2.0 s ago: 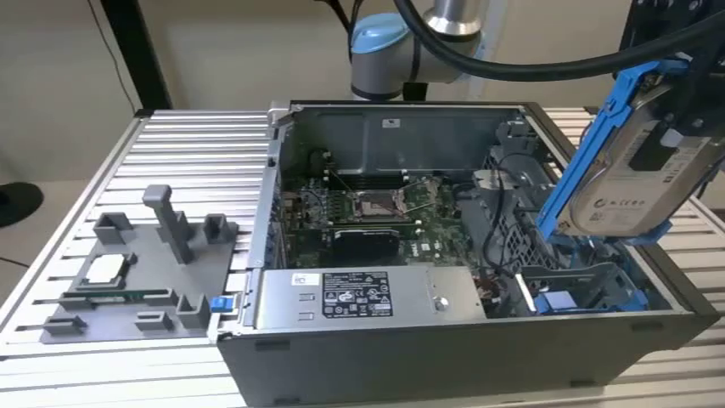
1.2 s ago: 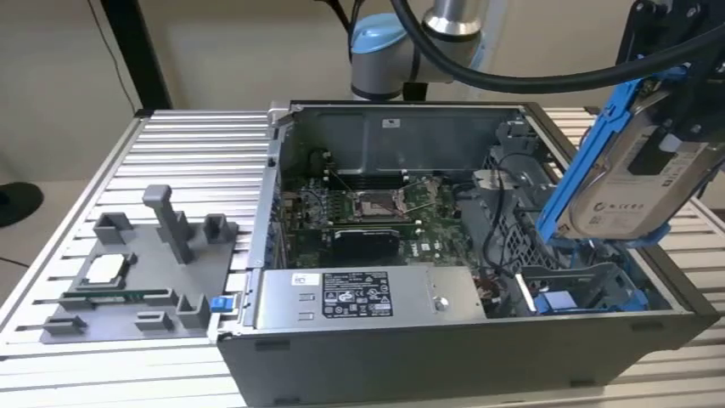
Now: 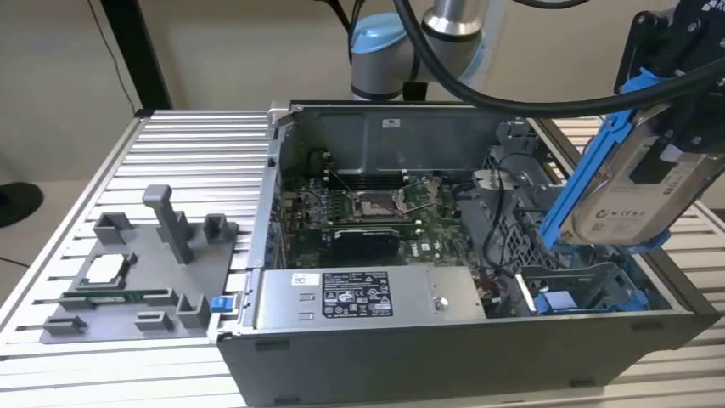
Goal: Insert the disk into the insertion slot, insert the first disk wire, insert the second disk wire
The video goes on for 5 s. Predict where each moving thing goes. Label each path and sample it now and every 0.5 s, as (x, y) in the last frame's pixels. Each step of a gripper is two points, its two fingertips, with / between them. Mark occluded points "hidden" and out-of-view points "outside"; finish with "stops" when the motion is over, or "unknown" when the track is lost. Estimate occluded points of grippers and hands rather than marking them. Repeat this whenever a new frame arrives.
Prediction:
hard disk in blue caddy: (642, 175) (641, 179) (640, 182) (638, 184) (638, 186) (637, 187) (636, 189) (634, 192) stops
gripper: (632, 170)/(632, 170) (631, 173)/(631, 173) (630, 177)/(630, 177) (629, 179)/(629, 179) (628, 180)/(628, 180) (627, 181)/(627, 181) (625, 184)/(625, 184) (623, 187)/(623, 187) stops

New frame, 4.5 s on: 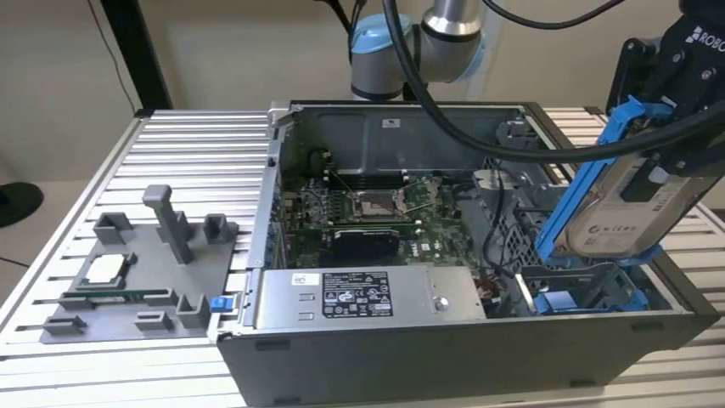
hard disk in blue caddy: (632, 194) (631, 196) (629, 199) (627, 201) (626, 204) (625, 205) (623, 207) (621, 210) (619, 213) (616, 217) (614, 221)
gripper: (622, 188)/(622, 188) (621, 191)/(621, 191) (618, 194)/(618, 194) (616, 197)/(616, 197) (616, 197)/(616, 197) (615, 198)/(615, 198) (614, 201)/(614, 201) (612, 203)/(612, 203) (610, 207)/(610, 207) (609, 211)/(609, 211) (608, 215)/(608, 215)

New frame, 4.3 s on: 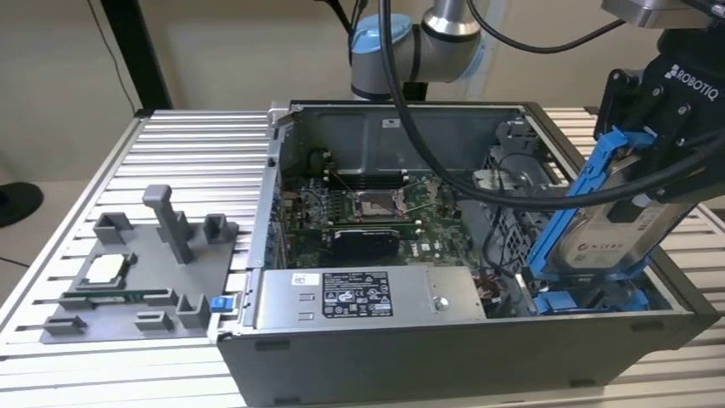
hard disk in blue caddy: (617, 215) (615, 220) (612, 224) (610, 228) (607, 233) (603, 238) (599, 243) (596, 248) (592, 252) (589, 257) (587, 260)
gripper: (610, 209)/(610, 209) (609, 213)/(609, 213) (607, 218)/(607, 218) (604, 223)/(604, 223) (601, 227)/(601, 227) (596, 232)/(596, 232) (591, 238)/(591, 238) (587, 244)/(587, 244) (582, 249)/(582, 249) (578, 254)/(578, 254) (578, 254)/(578, 254)

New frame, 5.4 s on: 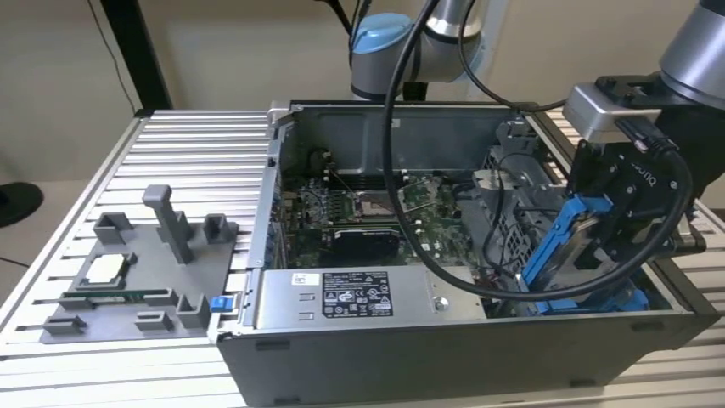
hard disk in blue caddy: (587, 260) (565, 292) (556, 305) stops
gripper: (574, 243)/(587, 262) (566, 212)/(611, 281) (572, 202)/(620, 270) (575, 195)/(624, 263) (570, 189)/(617, 256) (571, 183)/(619, 249) (560, 175)/(604, 237) (556, 174)/(600, 234) (556, 180)/(601, 238) stops

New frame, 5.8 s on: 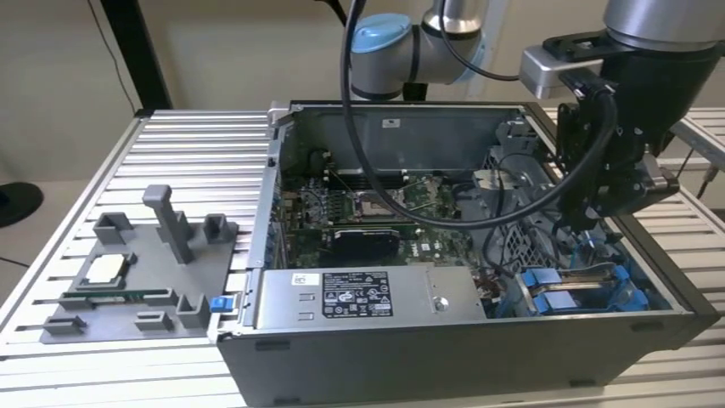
gripper: (558, 181)/(602, 240) (559, 181)/(602, 239) (558, 180)/(601, 239) (558, 180)/(599, 238) (561, 190)/(590, 231) (571, 215)/(571, 215) (571, 215)/(571, 215) (571, 215)/(571, 215) (573, 216)/(573, 216) (578, 219)/(578, 219) (585, 223)/(585, 223)

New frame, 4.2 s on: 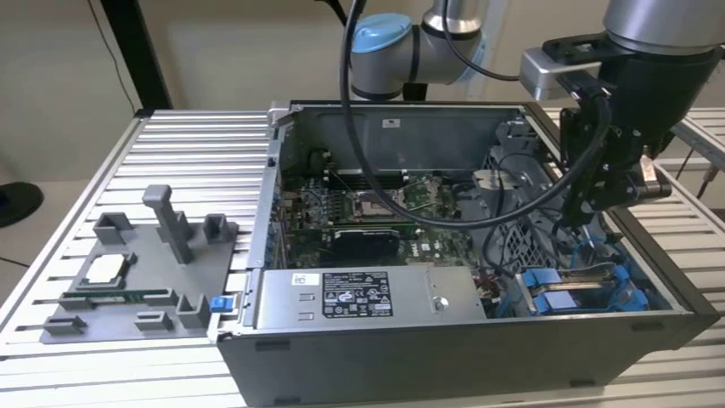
gripper: (575, 217)/(575, 217) (581, 220)/(581, 220) (588, 224)/(588, 224) (595, 230)/(595, 230) (601, 236)/(601, 236) (605, 244)/(605, 244) (607, 254)/(607, 254) (608, 259)/(608, 259) (606, 262)/(606, 262) stops

